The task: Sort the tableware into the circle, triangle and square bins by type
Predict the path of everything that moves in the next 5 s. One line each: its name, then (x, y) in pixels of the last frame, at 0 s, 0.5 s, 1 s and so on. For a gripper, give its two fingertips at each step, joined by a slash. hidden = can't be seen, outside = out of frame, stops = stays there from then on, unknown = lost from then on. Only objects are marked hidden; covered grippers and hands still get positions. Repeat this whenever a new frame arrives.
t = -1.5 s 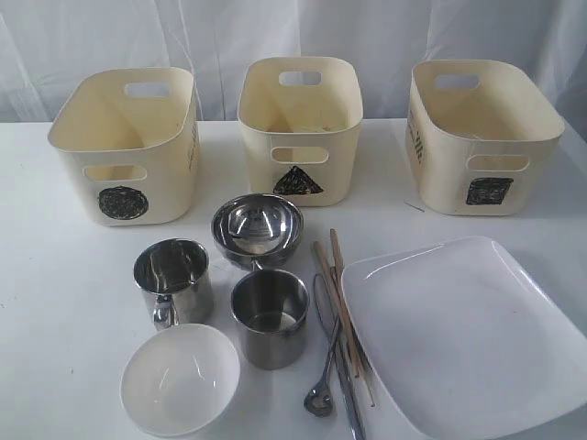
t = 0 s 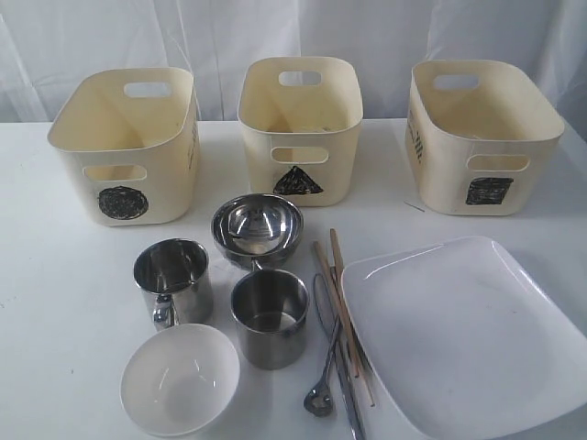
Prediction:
steel mug: (174, 283) (174, 283) (174, 283) (174, 283) (174, 283) (174, 283) (174, 288) (159, 227) (134, 117) (119, 92) (122, 122)
robot's left gripper: outside (39, 178)/(42, 178) (138, 240)/(141, 241) (127, 201)/(160, 208) (130, 237)/(167, 242) (135, 261)/(170, 268) (161, 281)/(177, 285) (159, 250)/(167, 252) (75, 14)/(86, 19) (93, 57)/(102, 60) (105, 107)/(113, 109)

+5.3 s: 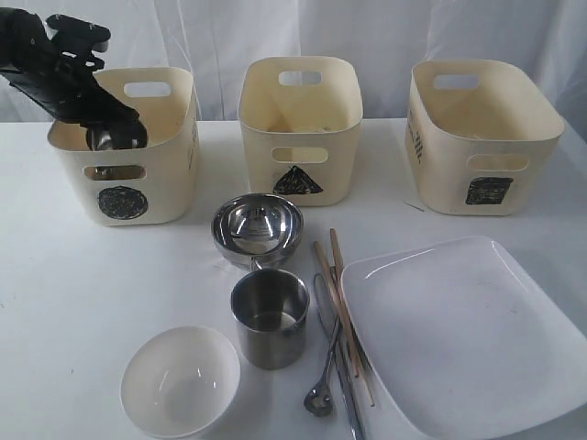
steel mug: (270, 316) (270, 316) (270, 316) (270, 316) (270, 316) (270, 316) (270, 316) (266, 327) (260, 337) (265, 267) (219, 142)
white bowl: (181, 382) (181, 382) (181, 382) (181, 382) (181, 382) (181, 382) (181, 382) (176, 383) (168, 385) stops
robot's left gripper: (99, 117)/(120, 121) (99, 105)/(130, 108) (118, 82)/(153, 88) (169, 210)/(203, 222) (238, 239)/(277, 252) (238, 256)/(281, 272) (237, 290)/(280, 304) (235, 312)/(277, 326) (250, 325)/(260, 329) (260, 263)/(269, 267) (227, 112)/(238, 115)

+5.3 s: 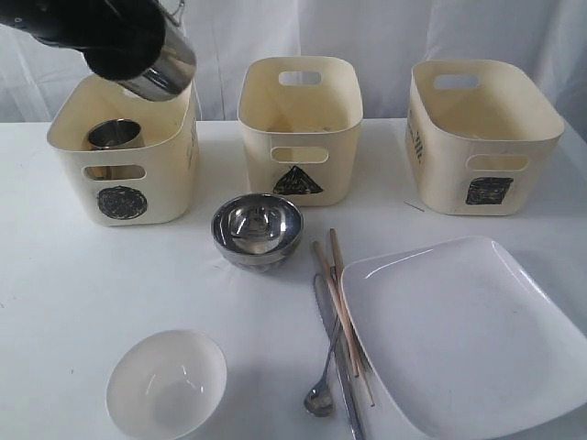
steel mug: (145, 51) (108, 49) (126, 104) (132, 117) (136, 127) (135, 135) (131, 137) (127, 140) (118, 138) stops
robot's left gripper: (128, 28)/(139, 31) (91, 37)/(102, 40) (115, 93)/(124, 96) (121, 101)/(130, 104) (131, 126)/(140, 129) (134, 114)/(143, 116) (135, 121)/(144, 123) (115, 97)/(148, 98) (73, 49)/(112, 49) (60, 174)/(103, 179) (78, 286)/(125, 288)

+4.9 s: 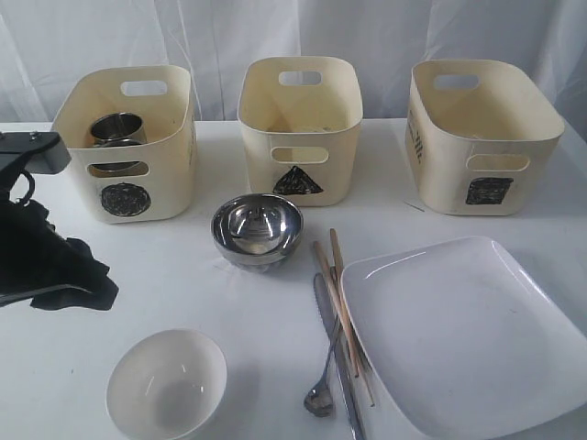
white bowl: (166, 385) (166, 385) (166, 385) (166, 385) (166, 385) (166, 385) (165, 310) (145, 135) (140, 61) (151, 106) (151, 108)
robot's left gripper: (77, 288)/(119, 289) (73, 298)/(127, 303) (77, 333)/(130, 337) (108, 353)/(157, 359) (114, 366)/(163, 374) (119, 377)/(157, 384) (140, 346)/(148, 348) (104, 82)/(113, 83) (129, 55)/(136, 57) (132, 94)/(138, 95) (116, 61)/(147, 65)

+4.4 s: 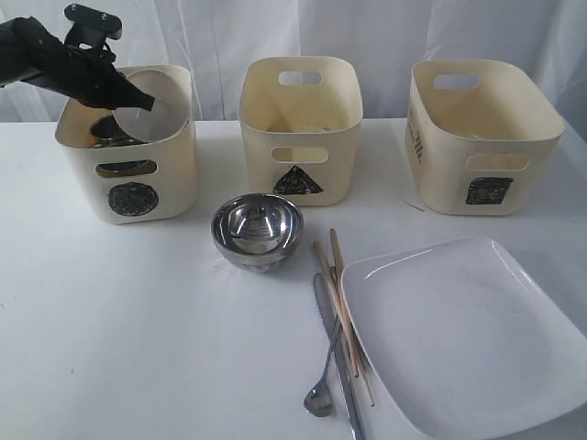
robot's left gripper: (132, 94)/(138, 95) (121, 83)/(151, 87) (133, 41)/(163, 40) (131, 94)/(159, 90) (177, 179)/(205, 178) (164, 177)/(196, 176) (169, 180)/(202, 174) (191, 206)/(240, 198) (196, 219)/(243, 215) (208, 221)/(254, 218) (211, 227)/(257, 224)

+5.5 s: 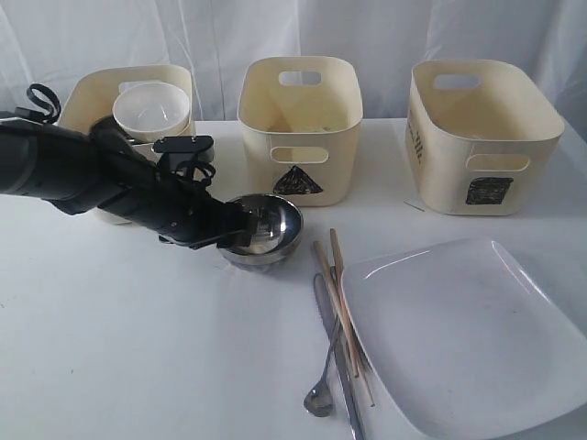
steel bowl: (257, 232) (257, 232) (257, 232) (257, 232) (259, 240) (256, 210) (185, 124) (133, 76) (130, 78) (145, 95) (148, 98)
robot's left gripper: (212, 235)/(257, 232) (212, 237)/(257, 233) (211, 233)/(256, 229) (211, 239)/(257, 235) (229, 240)/(240, 238) (230, 203)/(240, 202) (150, 102)/(161, 102) (82, 60)/(94, 59) (101, 66)/(111, 65) (103, 87)/(133, 84) (86, 51)/(125, 45)

